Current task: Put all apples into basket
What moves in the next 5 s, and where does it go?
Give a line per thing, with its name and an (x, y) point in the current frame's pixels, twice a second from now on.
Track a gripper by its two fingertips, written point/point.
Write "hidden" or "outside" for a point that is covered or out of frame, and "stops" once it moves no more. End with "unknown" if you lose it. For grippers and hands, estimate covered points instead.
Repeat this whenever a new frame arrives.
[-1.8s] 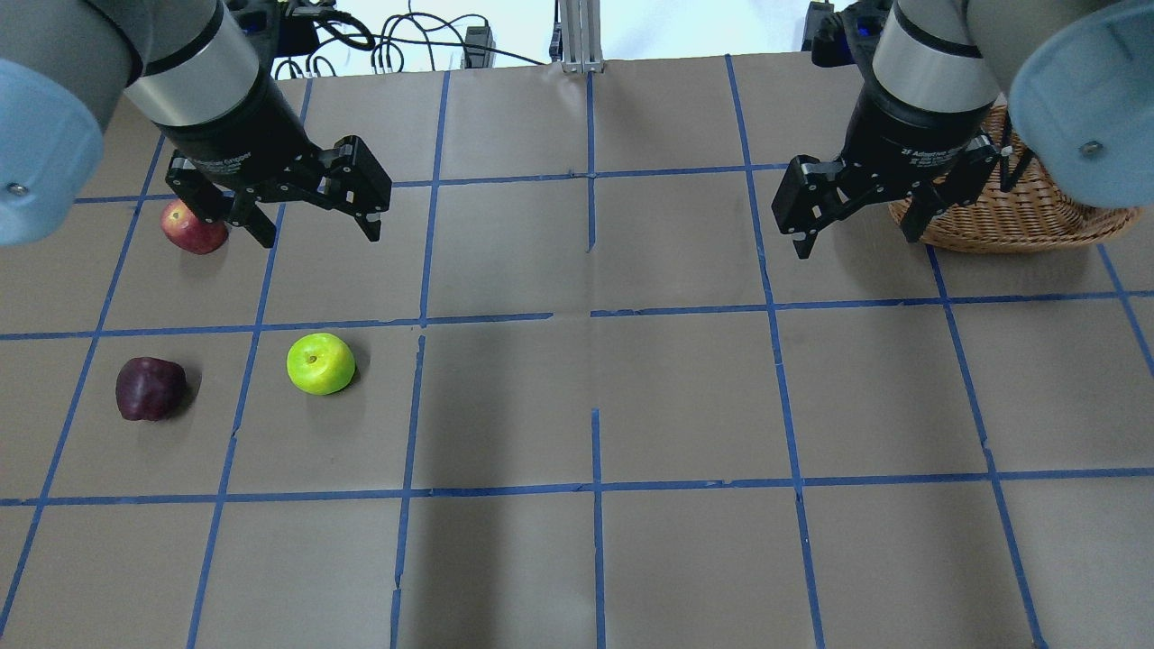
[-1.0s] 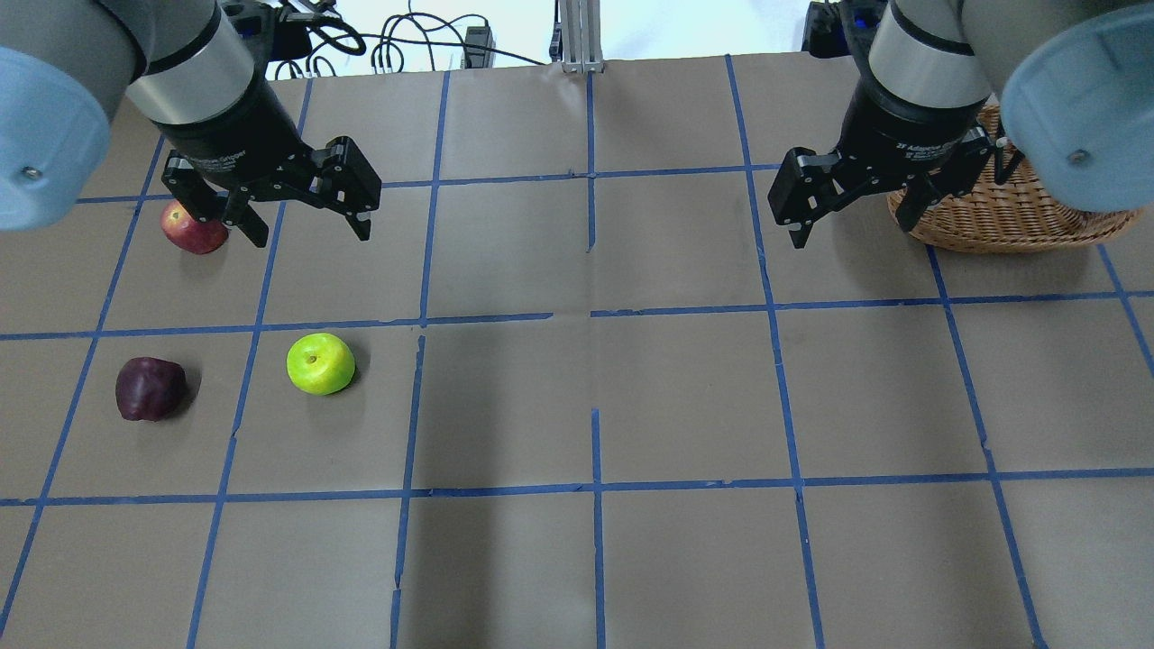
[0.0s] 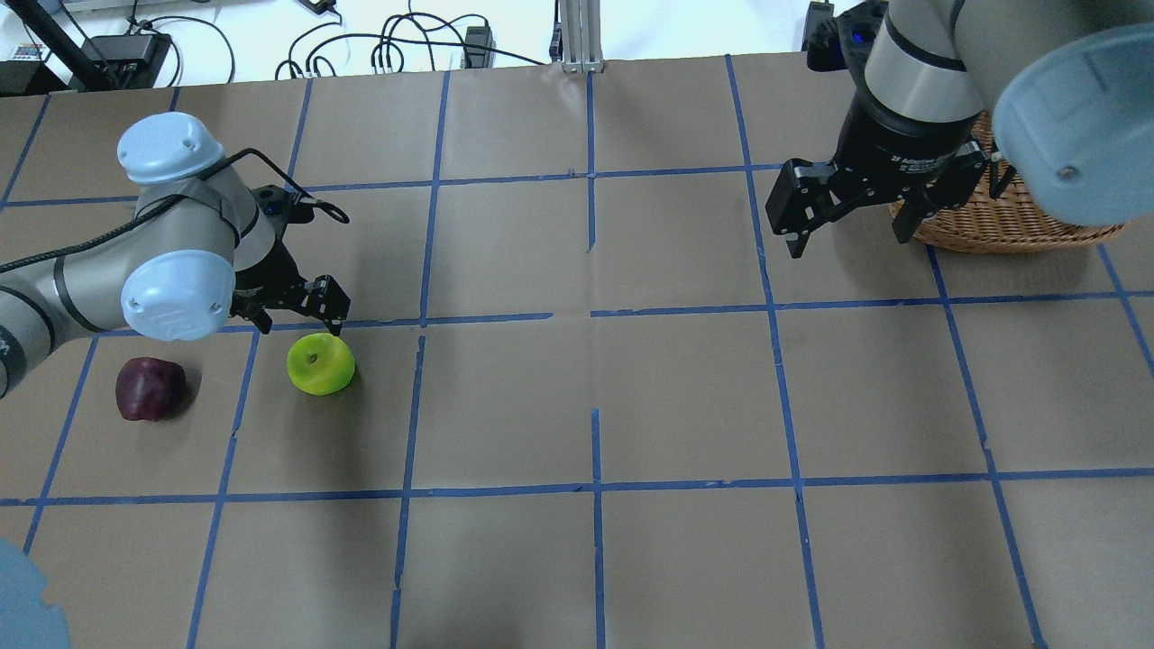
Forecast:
green apple: (321, 364) (316, 367) (321, 370) (334, 353) (420, 300) (525, 290) (588, 297) stops
robot's left gripper: (272, 330)/(336, 331) (286, 361)/(347, 358) (294, 362)/(356, 355) (302, 368)/(356, 360) (383, 300)/(434, 276) (541, 304)/(583, 270) (549, 303)/(598, 264) (430, 257)/(494, 230) (216, 248)/(291, 247) (91, 290)/(157, 296) (104, 369)/(163, 373)
robot's right gripper: (795, 250)/(892, 237) (791, 250)/(888, 237) (793, 251)/(890, 238) (793, 251)/(890, 237) (799, 253)/(895, 238) (825, 261)/(922, 244) (844, 255)/(942, 241) (793, 260)/(880, 254) (652, 260)/(728, 267) (579, 289)/(648, 295) (566, 298)/(630, 305)

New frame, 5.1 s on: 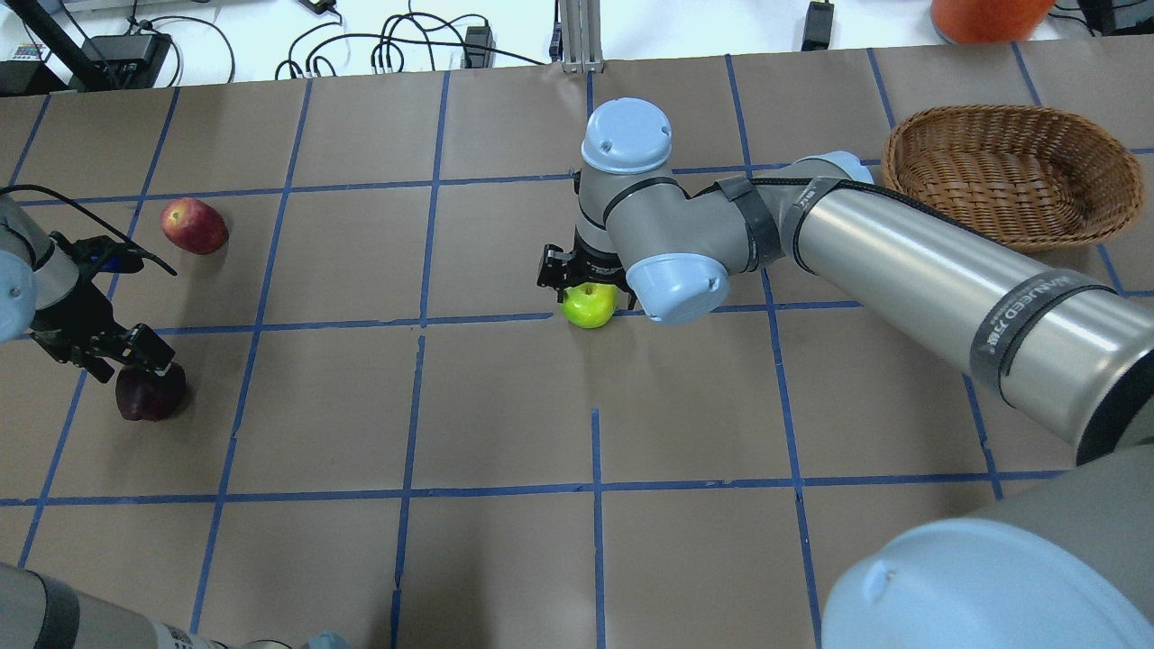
green apple: (588, 297) (589, 297) (611, 282) (784, 229) (956, 175) (1052, 152) (1056, 164) (1061, 176) stops
dark purple apple: (152, 389) (158, 385) (195, 359) (350, 341) (505, 323) (590, 313) stops
robot's left gripper: (111, 378)/(169, 383) (131, 393)/(185, 397) (177, 368)/(225, 365) (320, 335)/(371, 321) (518, 332)/(561, 305) (576, 328)/(617, 297) (506, 263)/(561, 226) (298, 213)/(361, 199) (162, 208)/(220, 213) (143, 218)/(197, 227) (168, 226)/(218, 234)
robot's right gripper: (564, 297)/(628, 304) (555, 292)/(617, 299) (583, 279)/(636, 282) (709, 178)/(768, 183) (936, 133)/(1003, 130) (1040, 160)/(1104, 151) (1034, 183)/(1095, 173) (1030, 172)/(1101, 161) (873, 166)/(940, 148) (661, 226)/(723, 205) (573, 301)/(637, 279)

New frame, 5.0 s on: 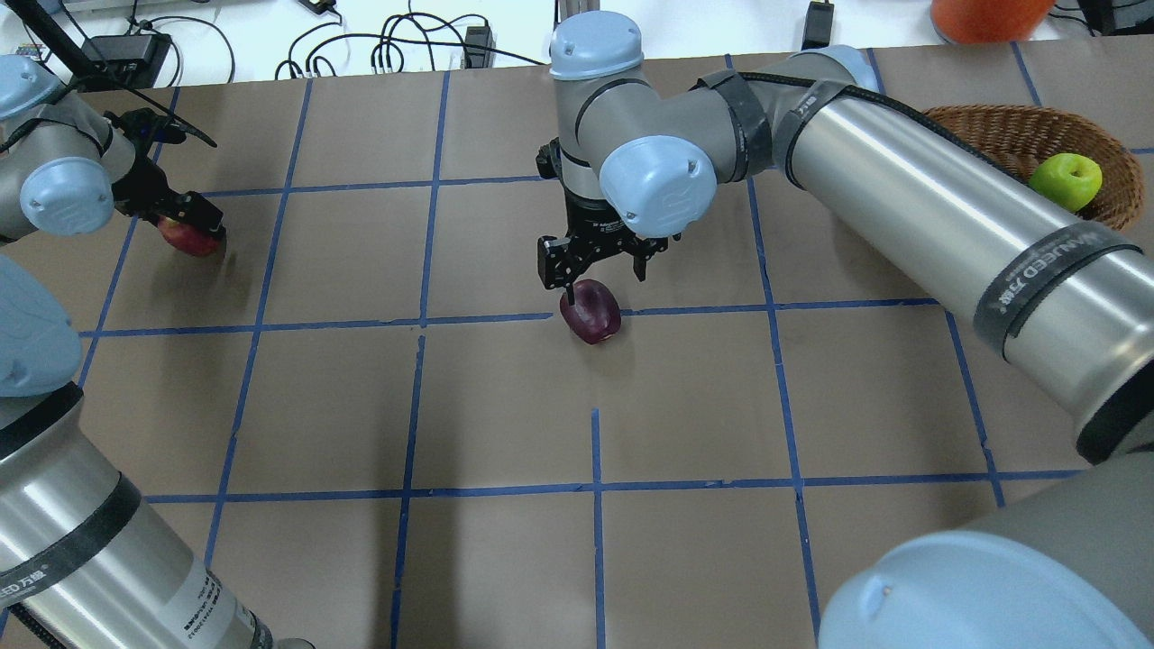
dark purple apple: (590, 310) (591, 306) (592, 302) (636, 266) (810, 200) (946, 172) (974, 182) (1001, 193) (1012, 197) stops
red apple: (193, 225) (222, 234) (251, 244) (311, 256) (445, 276) (542, 296) (569, 312) (596, 329) (606, 335) stops
robot's left gripper: (167, 226)/(218, 233) (179, 226)/(221, 231) (221, 236)/(265, 233) (287, 270)/(334, 258) (426, 279)/(474, 259) (549, 329)/(596, 305) (551, 308)/(608, 275) (475, 259)/(540, 227) (357, 241)/(444, 226) (300, 255)/(392, 243) (280, 251)/(372, 238)
robot's right gripper: (575, 298)/(639, 277) (561, 318)/(621, 296) (563, 330)/(618, 309) (594, 289)/(641, 272) (791, 191)/(848, 184) (951, 176)/(1011, 171) (984, 199)/(1042, 195) (987, 205)/(1043, 202) (989, 178)/(1061, 173) (884, 166)/(957, 160) (691, 216)/(760, 216)

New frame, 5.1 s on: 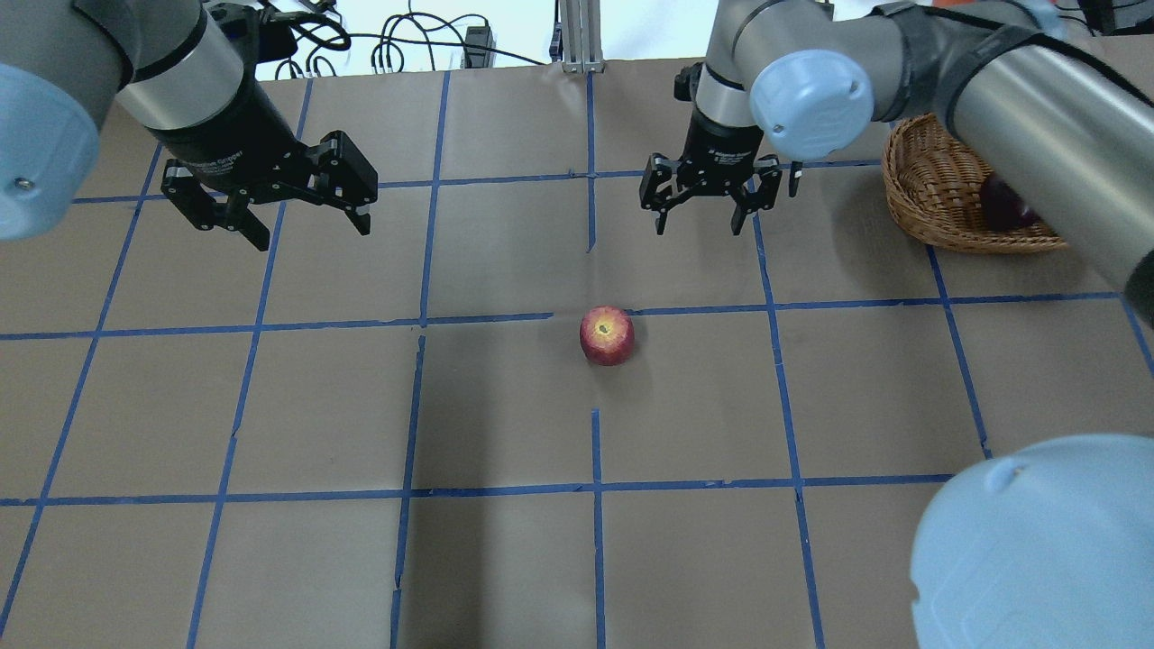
red apple: (606, 335) (606, 335) (606, 335) (605, 335) (622, 318) (705, 263) (841, 216) (955, 178) (968, 175) (953, 188) (952, 189)
robot's right gripper: (662, 231)/(731, 232) (597, 291)/(663, 292) (581, 317)/(646, 319) (570, 336)/(633, 337) (578, 334)/(628, 335) (689, 254)/(744, 260) (855, 199)/(913, 200) (922, 178)/(979, 174) (936, 180)/(992, 177) (932, 182)/(989, 179) (932, 175)/(1002, 171)

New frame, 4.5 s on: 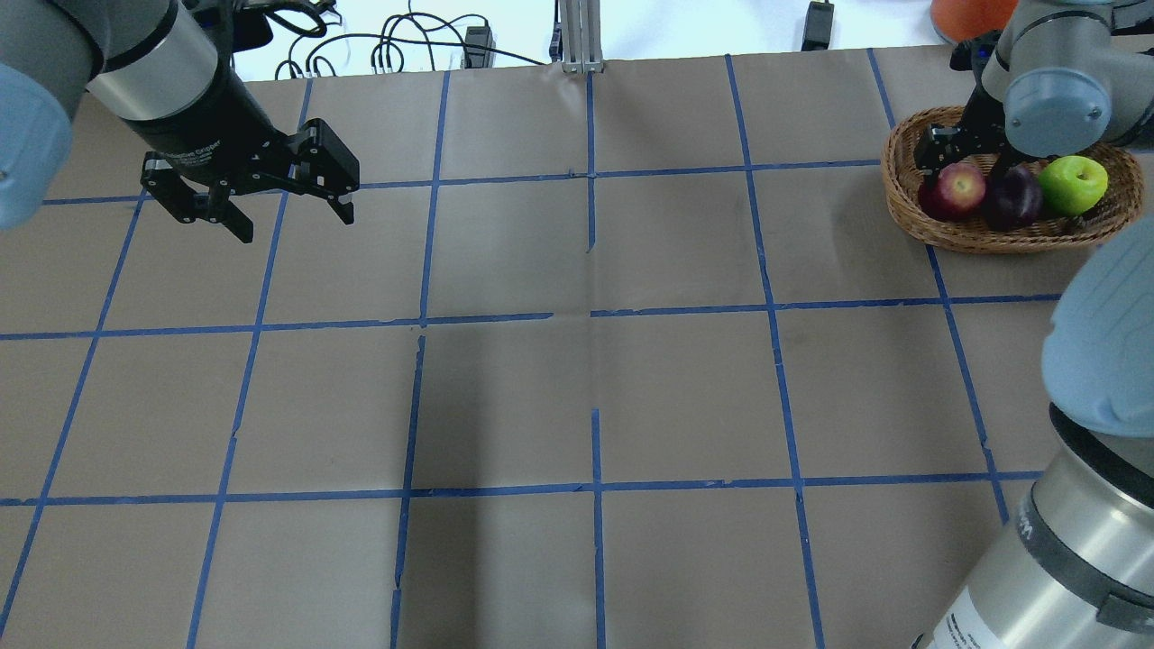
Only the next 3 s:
robot's right gripper: (932, 181)/(990, 178) (932, 175)/(1003, 171) (882, 188)/(965, 182) (814, 236)/(912, 230) (818, 239)/(919, 234) (830, 237)/(933, 235) (829, 241)/(932, 238)

